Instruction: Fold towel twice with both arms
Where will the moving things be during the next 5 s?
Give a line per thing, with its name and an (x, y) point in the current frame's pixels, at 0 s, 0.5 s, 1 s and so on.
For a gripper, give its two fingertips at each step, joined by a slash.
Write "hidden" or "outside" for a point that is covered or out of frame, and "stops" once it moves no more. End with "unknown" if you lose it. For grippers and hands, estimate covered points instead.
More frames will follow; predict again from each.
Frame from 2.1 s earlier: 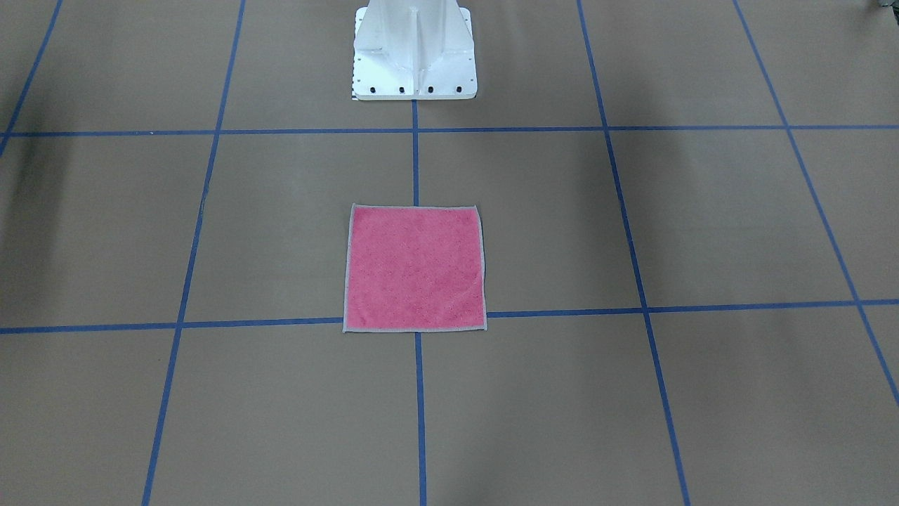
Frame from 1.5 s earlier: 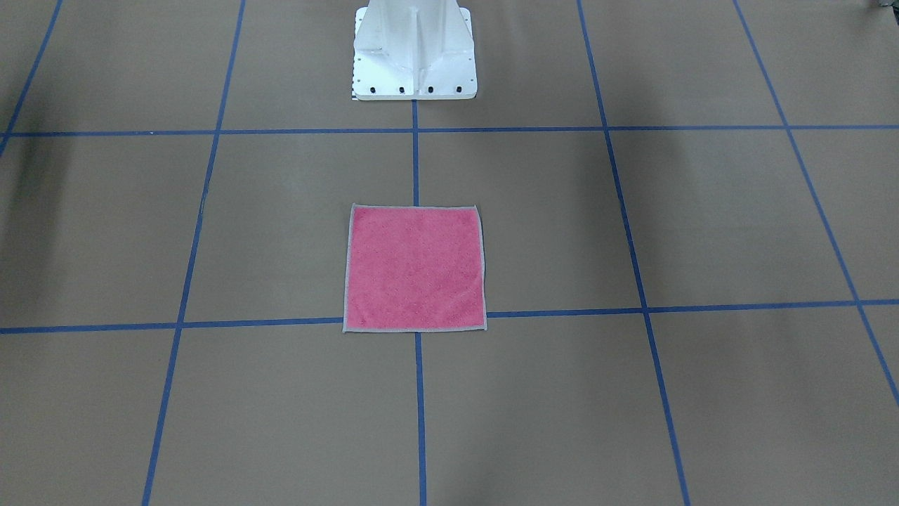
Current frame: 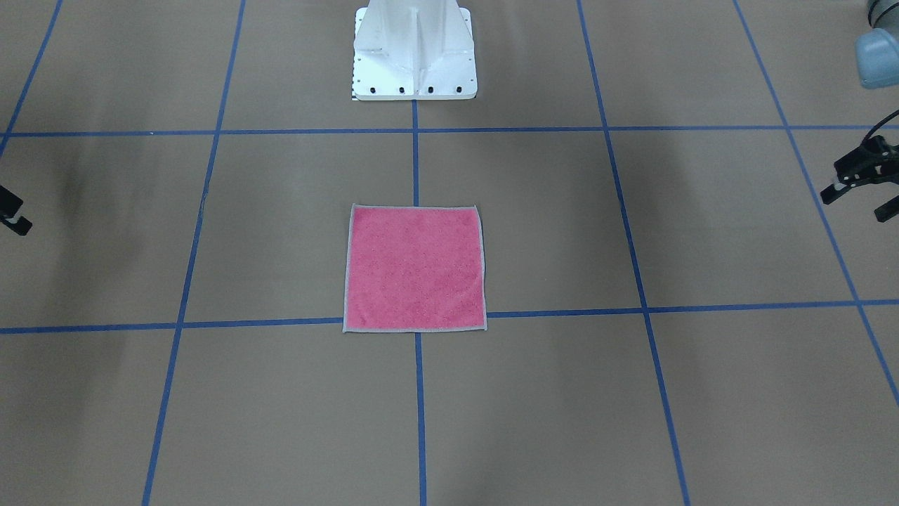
robot's left gripper: (879, 219)/(828, 202) (752, 228)/(708, 223) (634, 222)/(595, 227) (542, 205)/(506, 215) (492, 200)/(461, 210) (475, 206)/(456, 213) (480, 212)/(463, 218) (482, 215)/(465, 221) (476, 215)/(469, 217) stops
robot's right gripper: (24, 232)/outside (123, 226)/(80, 221) (223, 226)/(186, 215) (298, 222)/(269, 206) (340, 211)/(312, 196) (346, 207)/(317, 192) (345, 207)/(316, 192) (345, 207)/(316, 192) (344, 207)/(314, 192) (346, 201)/(314, 184) (360, 197)/(330, 183)

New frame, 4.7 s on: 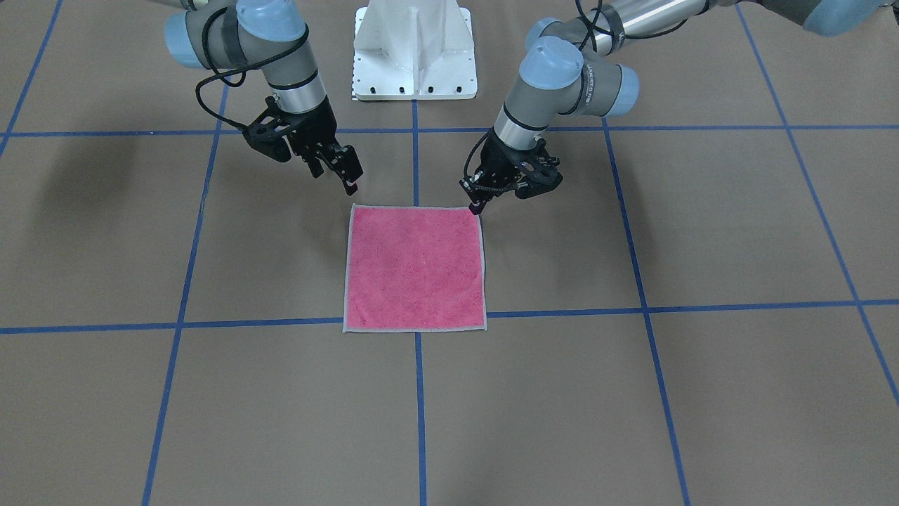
pink and grey towel: (416, 268) (416, 268) (416, 268) (416, 268) (416, 268) (415, 268) (414, 261) (414, 240) (414, 247) (413, 253) (413, 259)
robot's left gripper: (472, 215)/(472, 215) (471, 215)/(471, 215) (471, 215)/(471, 215) (471, 215)/(471, 215) (471, 215)/(471, 215) (471, 215)/(471, 215) (465, 204)/(465, 204) (469, 183)/(469, 183) (475, 191)/(475, 191) (467, 213)/(467, 213) (468, 230)/(468, 230)
robot's right gripper: (351, 196)/(320, 180) (364, 201)/(337, 187) (364, 206)/(340, 194) (360, 211)/(342, 202) (360, 210)/(350, 205) (355, 208)/(355, 208) (354, 201)/(354, 201) (356, 173)/(356, 173) (351, 190)/(351, 190) (343, 212)/(343, 212) (338, 220)/(338, 220)

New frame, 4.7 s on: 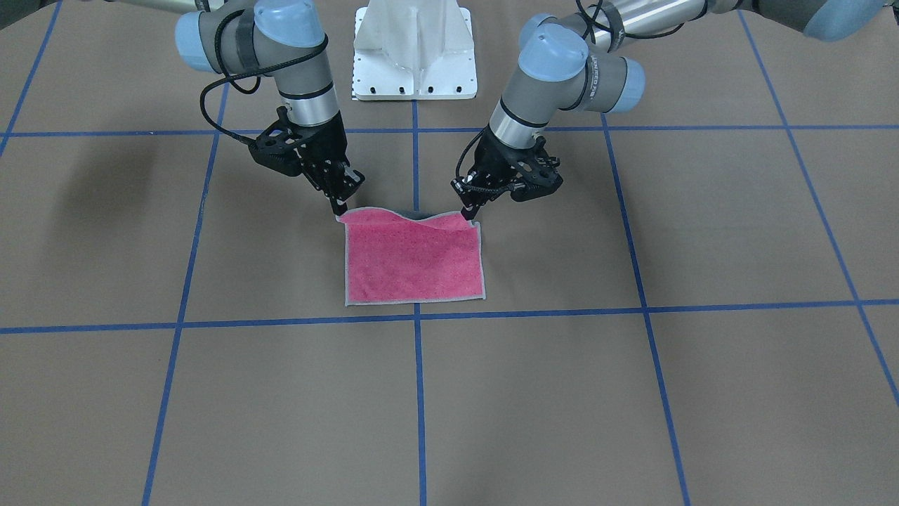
pink and grey towel: (413, 256) (413, 260) (413, 265) (413, 268) (413, 270) (413, 272) (413, 274) (411, 277) (408, 282) stops
robot's left gripper: (464, 221)/(464, 221) (471, 235)/(471, 235) (470, 248)/(470, 248) (473, 260)/(473, 260) (476, 268)/(476, 268) (477, 270)/(477, 270) (476, 276)/(476, 276) (478, 286)/(478, 286) (498, 294)/(478, 303) (503, 287)/(464, 305) (489, 271)/(449, 286)
robot's right gripper: (341, 216)/(341, 216) (338, 225)/(338, 225) (339, 236)/(339, 236) (338, 242)/(338, 242) (333, 250)/(333, 250) (347, 262)/(347, 262) (346, 266)/(346, 266) (343, 270)/(343, 270) (336, 300)/(333, 299) (345, 315)/(311, 298) (303, 314)/(254, 298)

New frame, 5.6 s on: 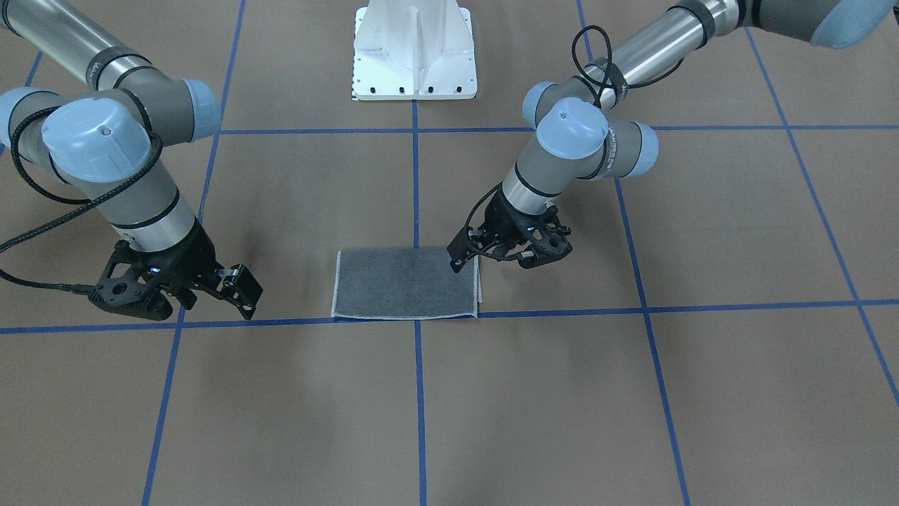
pink and grey towel: (406, 284) (406, 284) (406, 284) (406, 284) (408, 283) (412, 282) (416, 280) (442, 275) (463, 271) (468, 269) (455, 267)
robot's left gripper: (492, 262)/(453, 272) (482, 254)/(447, 262) (476, 256)/(452, 262) (481, 256)/(457, 261) (478, 257)/(461, 261) (472, 258)/(465, 260) (472, 256)/(471, 257) (504, 248)/(504, 248) (531, 247)/(531, 247) (518, 244)/(517, 244) (484, 239)/(484, 239)

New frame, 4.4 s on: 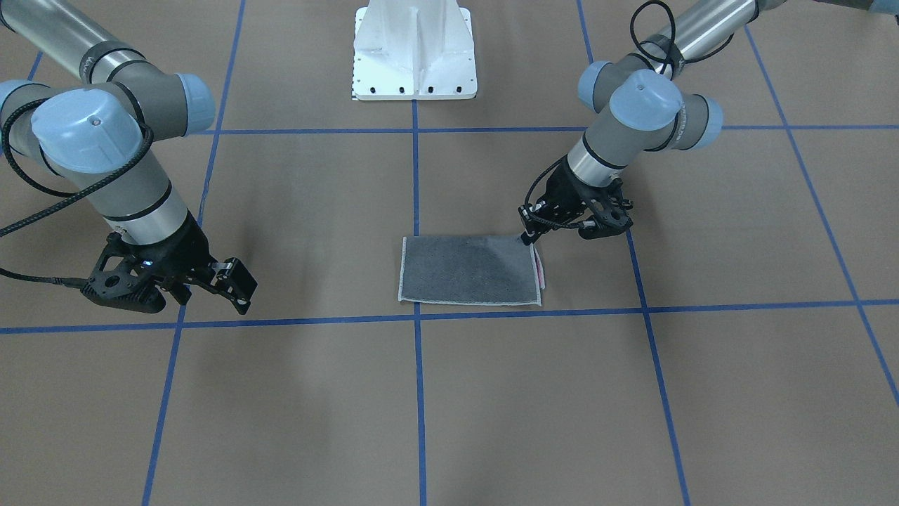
pink and grey towel: (471, 270) (458, 268) (444, 265) (435, 265) (430, 267) (424, 268) stops
robot's left gripper: (524, 245)/(523, 245) (490, 240)/(490, 240) (453, 235)/(453, 235) (418, 232)/(417, 232) (403, 242)/(402, 242) (393, 248)/(393, 248) (382, 252)/(381, 252) (394, 251)/(362, 252) (426, 250)/(375, 254) (501, 223)/(442, 224) (645, 222)/(582, 214)
robot's right gripper: (244, 312)/(189, 303) (244, 311)/(188, 303) (242, 312)/(187, 303) (241, 312)/(186, 303) (242, 311)/(186, 303) (242, 311)/(187, 303) (242, 312)/(186, 303) (242, 311)/(187, 303) (212, 316)/(155, 307) (111, 296)/(44, 291) outside

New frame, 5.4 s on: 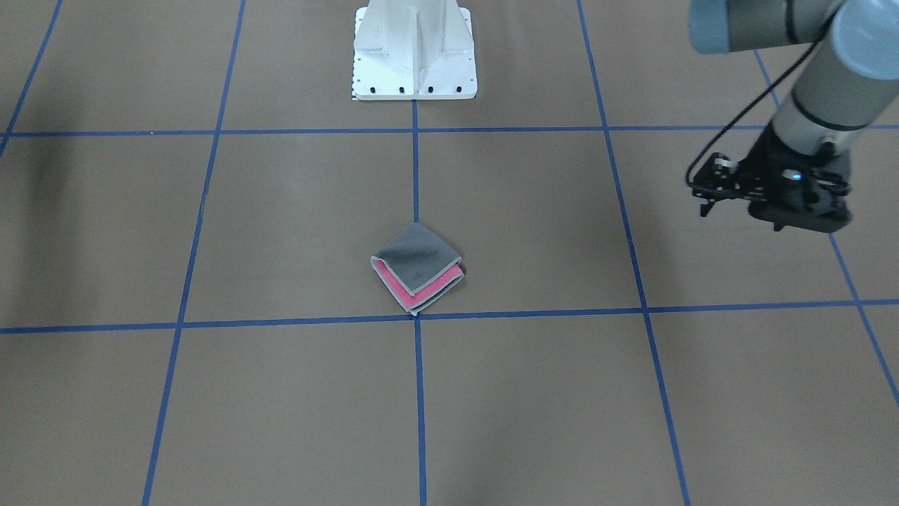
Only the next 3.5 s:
robot's left gripper: (768, 228)/(700, 214) outside/(859, 187) outside outside outside outside stops

